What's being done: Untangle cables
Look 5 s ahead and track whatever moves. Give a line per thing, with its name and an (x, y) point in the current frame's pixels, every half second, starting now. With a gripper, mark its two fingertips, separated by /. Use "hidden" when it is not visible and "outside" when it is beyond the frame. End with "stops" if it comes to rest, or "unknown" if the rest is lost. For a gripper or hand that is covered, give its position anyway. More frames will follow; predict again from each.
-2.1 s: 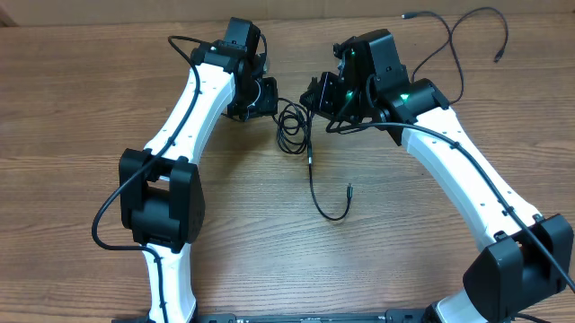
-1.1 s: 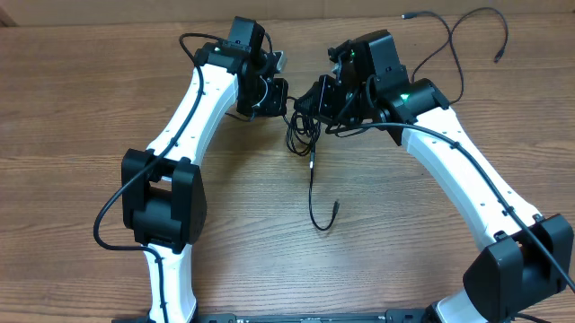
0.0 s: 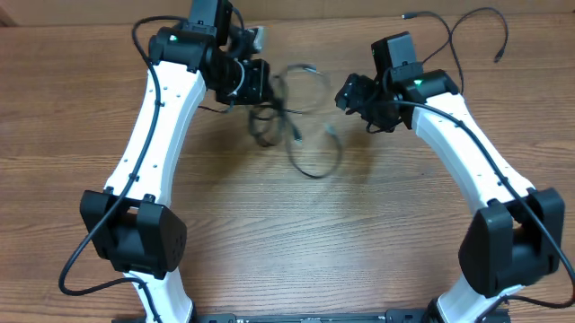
black USB cable: (304, 121) (312, 120) (311, 121) (333, 125) (369, 132) (370, 133) (370, 134) (370, 134) (345, 108) (337, 99) (344, 105)
thin coiled black cable: (261, 117) (263, 113) (268, 115) (294, 111) (335, 102) (336, 103) (336, 103) (336, 103) (313, 77) (306, 61) (316, 63)
robot's left gripper: (275, 95)/(275, 95) (265, 90)/(265, 90) (276, 92)/(276, 91) (289, 90)/(289, 90) (220, 103)/(220, 103) (215, 108)/(247, 99) (212, 111)/(250, 100) (212, 109)/(251, 98) (219, 107)/(256, 98) (246, 99)/(279, 96) (262, 99)/(292, 100)
robot's right gripper: (339, 102)/(370, 117) (327, 98)/(354, 113) (323, 97)/(349, 111) (343, 112)/(360, 121) (395, 108)/(411, 119) (349, 89)/(376, 101) (334, 85)/(361, 88) (333, 95)/(350, 95) (326, 87)/(326, 87) (323, 45)/(323, 45) (348, 57)/(348, 57)

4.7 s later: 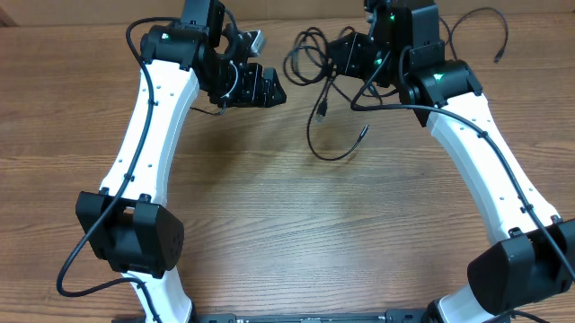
black USB cable: (340, 101) (347, 108) (328, 117) (317, 109) (315, 95) (323, 83) (335, 87) (345, 91) (355, 95) (353, 104) (338, 120)
thin coiled black cable: (309, 58) (320, 66) (294, 80) (268, 88) (234, 93) (202, 97) (209, 99) (214, 114) (217, 138) (218, 152) (218, 152)
robot's left gripper: (255, 100)/(284, 99) (264, 95)/(296, 97) (269, 86)/(291, 88) (252, 90)/(252, 90) (224, 96)/(225, 96) (192, 100)/(193, 100) (215, 98)/(215, 98) (209, 105)/(251, 94) (212, 105)/(253, 93) (251, 103)/(288, 102) (253, 99)/(291, 98)
robot's right gripper: (332, 52)/(332, 52) (339, 62)/(339, 62) (310, 75)/(310, 75) (329, 75)/(329, 75) (386, 68)/(386, 68) (434, 68)/(434, 68) (442, 65)/(442, 65) (440, 58)/(440, 58) (423, 21)/(423, 21) (387, 20)/(387, 20) (367, 29)/(367, 29)

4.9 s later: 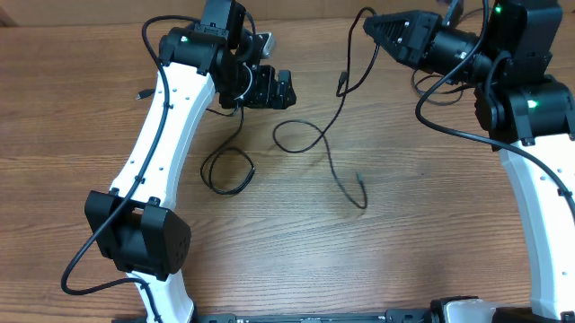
black USB cable: (336, 118) (345, 131) (354, 144) (355, 147) (355, 150) (355, 152) (355, 152) (355, 150) (355, 149) (356, 151) (368, 146)
robot's right gripper: (368, 29)/(368, 29) (376, 42)/(376, 42) (379, 77)/(379, 77) (381, 94)/(381, 94) (385, 100)/(385, 100) (387, 107)/(387, 107) (386, 105)/(386, 105) (386, 104)/(386, 104) (385, 95)/(385, 95) (393, 104)/(393, 104) (400, 115)/(400, 115)

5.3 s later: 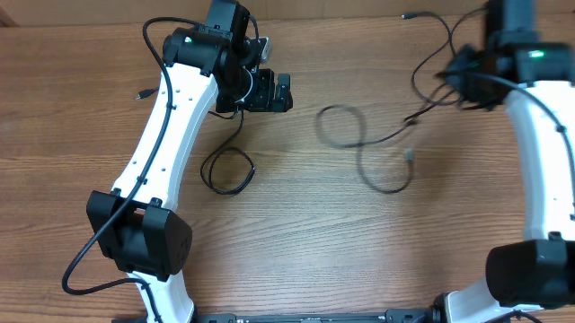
black USB cable: (385, 134) (518, 126) (500, 130) (467, 137) (473, 145) (482, 142) (474, 144) stops
robot's right gripper: (459, 84)/(459, 84) outside (517, 60)/(517, 60) (476, 83)/(476, 83) (532, 100)/(532, 100) (556, 104)/(558, 106) (531, 130)/(539, 136) (488, 108)/(506, 124) (453, 101)/(480, 121) (454, 112)/(470, 118) (456, 117)/(463, 119)

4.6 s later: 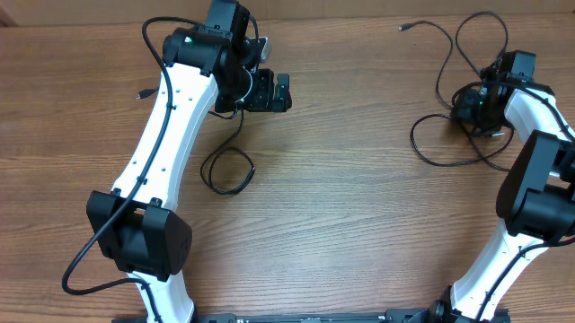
black USB cable: (474, 144) (470, 146) (473, 137) (476, 138) (470, 163) (470, 165) (470, 165) (470, 166) (471, 172) (479, 177) (479, 177)
robot's right gripper: (455, 113)/(468, 118) (458, 118)/(460, 118) (466, 108)/(466, 108) (486, 105)/(486, 105) (473, 124)/(475, 125) (458, 141)/(469, 147) (452, 123)/(466, 131) (450, 128)/(462, 135) (470, 143)/(470, 143) (494, 148)/(496, 150) (471, 132)/(498, 157)

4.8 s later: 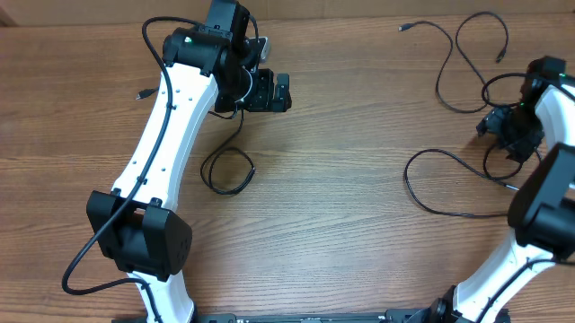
black USB cable: (479, 177) (479, 177) (479, 177) (479, 179) (480, 167) (481, 160) (483, 161) (484, 161) (482, 160) (480, 149) (478, 144)
robot's right gripper: (481, 136)/(508, 156) (430, 143)/(457, 166) (396, 171)/(416, 182) (406, 174)/(406, 174) (432, 117)/(432, 117) (423, 120)/(445, 131) (495, 141)/(527, 172) (509, 172)/(531, 209) (506, 181)/(518, 204) (508, 164)/(516, 184) (507, 153)/(519, 179)

